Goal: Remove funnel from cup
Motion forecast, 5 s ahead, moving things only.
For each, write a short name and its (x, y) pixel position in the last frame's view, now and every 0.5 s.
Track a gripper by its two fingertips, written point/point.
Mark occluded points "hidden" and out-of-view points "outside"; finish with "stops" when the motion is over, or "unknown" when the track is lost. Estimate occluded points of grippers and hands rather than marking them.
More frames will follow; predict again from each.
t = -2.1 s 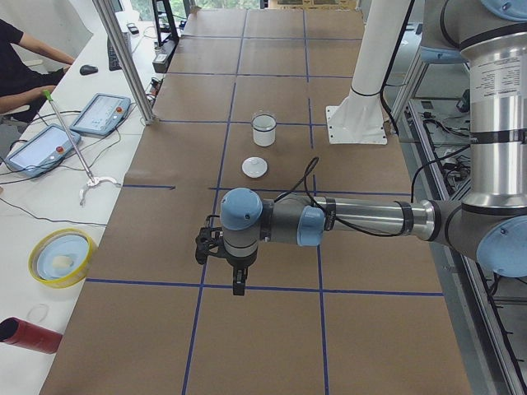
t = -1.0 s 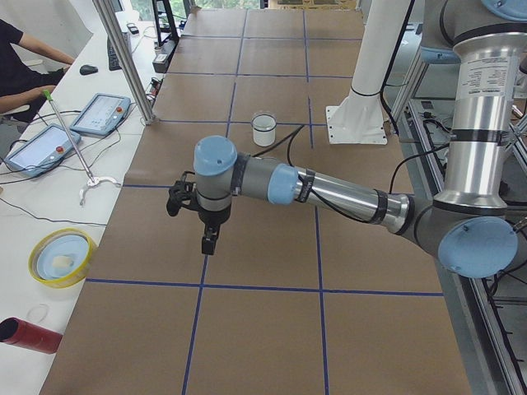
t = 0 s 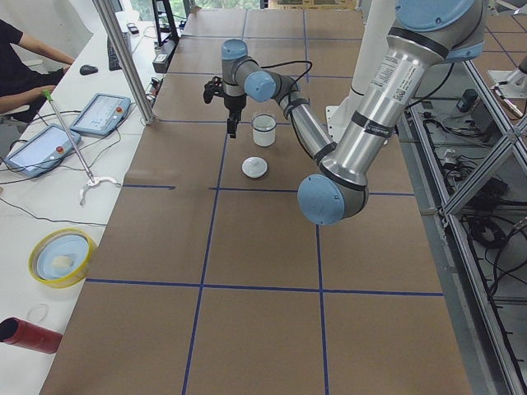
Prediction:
clear glass funnel: (263, 120) (263, 120) (263, 120) (263, 120) (263, 117) (257, 107) (233, 106) (203, 109) (185, 117) (186, 130) (187, 143)
robot's left gripper: (233, 139)/(238, 123) (248, 135)/(254, 120) (264, 136)/(267, 122) (265, 135)/(268, 126) (266, 128)/(266, 128) (259, 122)/(259, 121) (242, 109)/(242, 108) (206, 117)/(206, 117) (176, 135)/(176, 134) (179, 154)/(179, 154) (188, 162)/(188, 161)

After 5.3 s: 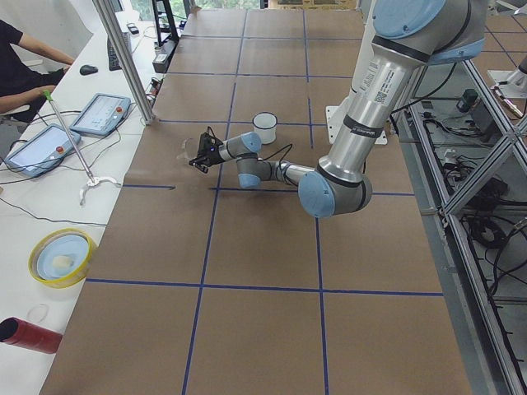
clear glass funnel: (188, 151) (193, 155) (194, 155) (195, 156) (196, 157) stops
robot's left gripper: (193, 165)/(193, 164) (196, 168)/(196, 166) (197, 164)/(201, 149) (213, 166)/(218, 148) (235, 162)/(239, 145) (247, 162)/(249, 146) (245, 164)/(247, 149) (246, 167)/(247, 152) (248, 168)/(249, 154) (250, 169)/(252, 155) (253, 168)/(255, 157)

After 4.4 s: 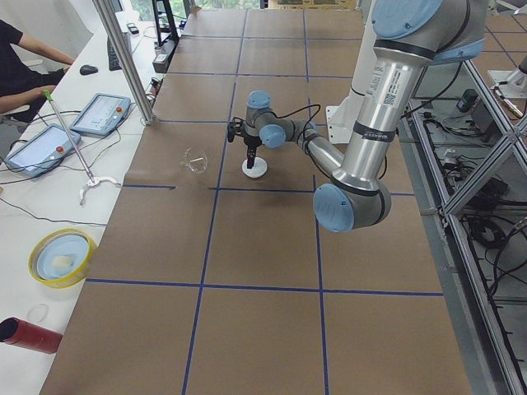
white round lid: (254, 167) (254, 167) (254, 166) (255, 165) (257, 157) (260, 139) (263, 121) (264, 113) (265, 115) stops
robot's left gripper: (250, 169)/(251, 155) (253, 168)/(254, 157) (256, 166)/(256, 158) (256, 165)/(256, 159) (259, 154)/(260, 148) (267, 125)/(267, 120) (269, 112)/(269, 106) (263, 112)/(263, 107) (265, 116)/(265, 111) stops

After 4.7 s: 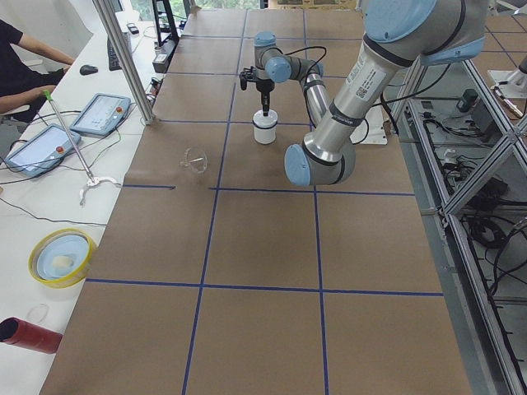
robot's left gripper: (266, 117)/(266, 112) (267, 116)/(267, 111) (267, 117)/(267, 112) (267, 119)/(267, 107) (268, 118)/(268, 104) (275, 118)/(275, 105) (278, 119)/(278, 106) (278, 121)/(279, 107) (279, 121)/(279, 108) (279, 118)/(280, 104) (269, 113)/(270, 97)

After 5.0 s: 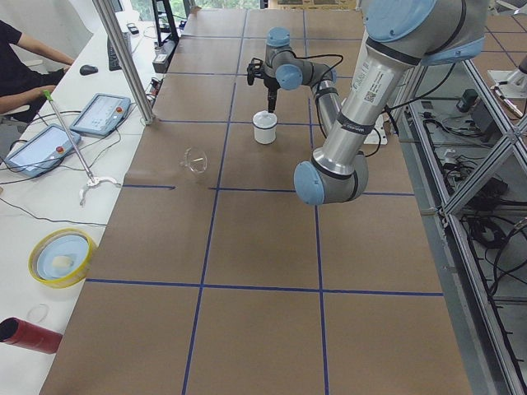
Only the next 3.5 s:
robot's left gripper: (269, 113)/(270, 97) (234, 123)/(240, 108) (191, 170)/(205, 152) (185, 255)/(201, 230) (220, 300)/(232, 270) (226, 303)/(234, 272) (224, 299)/(231, 269) (224, 300)/(231, 269)

